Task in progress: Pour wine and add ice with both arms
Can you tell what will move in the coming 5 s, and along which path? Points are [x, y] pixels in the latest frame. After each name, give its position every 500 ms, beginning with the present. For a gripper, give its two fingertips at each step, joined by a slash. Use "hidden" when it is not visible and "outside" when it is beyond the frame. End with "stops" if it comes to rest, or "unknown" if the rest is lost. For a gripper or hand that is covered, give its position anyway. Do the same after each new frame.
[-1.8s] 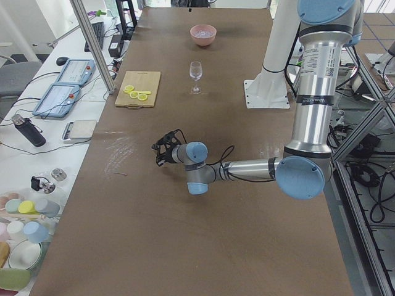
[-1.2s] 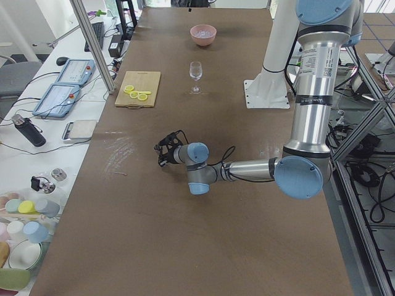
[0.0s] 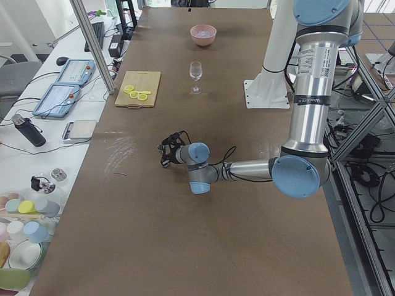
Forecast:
robot's left gripper: [163, 159]/[166, 157] [163, 159]/[166, 157] [162, 160]/[167, 157] [162, 160]/[168, 156] [161, 163]/[172, 155] [164, 167]/[178, 158] [168, 173]/[181, 162] [162, 183]/[174, 168] [156, 209]/[165, 190] [153, 229]/[164, 210] [153, 227]/[163, 207]

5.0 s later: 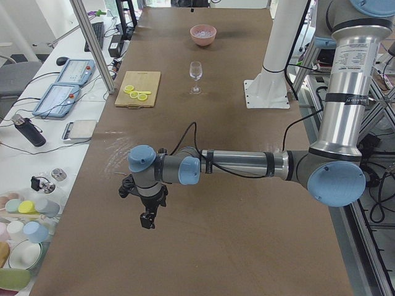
robot's right gripper: [192, 14]/[192, 10] [200, 20]/[201, 16] [200, 31]/[202, 25] [198, 35]/[200, 30] [200, 35]/[201, 31] [202, 37]/[203, 33] stops

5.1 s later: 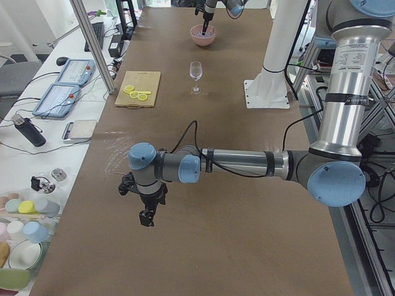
clear ice cube: [203, 35] [203, 35] [199, 35] [191, 38] [186, 45] [188, 48] [192, 50] [196, 53] [198, 56] [200, 58] [200, 59]
robot's right gripper: [203, 37]/[204, 33] [204, 36]/[204, 35] [202, 36]/[202, 34] [192, 39]/[192, 37] [186, 46]/[186, 44] [189, 50]/[189, 48] [193, 51]/[193, 49] [197, 53]/[197, 51] [199, 58]/[199, 55] stops

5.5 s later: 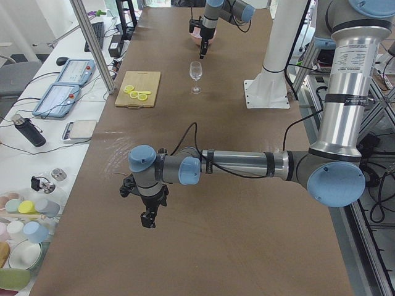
robot's left gripper: [153, 226]/[164, 206] [153, 226]/[164, 206] [153, 226]/[164, 206] [153, 225]/[164, 206] [153, 225]/[164, 205] [153, 223]/[164, 204] [154, 221]/[165, 201] [158, 217]/[167, 197] [160, 219]/[169, 199] stops
robot's right gripper: [201, 59]/[201, 56] [201, 59]/[201, 55] [195, 48]/[195, 41] [186, 30]/[186, 22] [187, 14]/[186, 6] [192, 9]/[191, 2] [192, 15]/[191, 9] [192, 15]/[191, 10] [194, 13]/[194, 8] stops

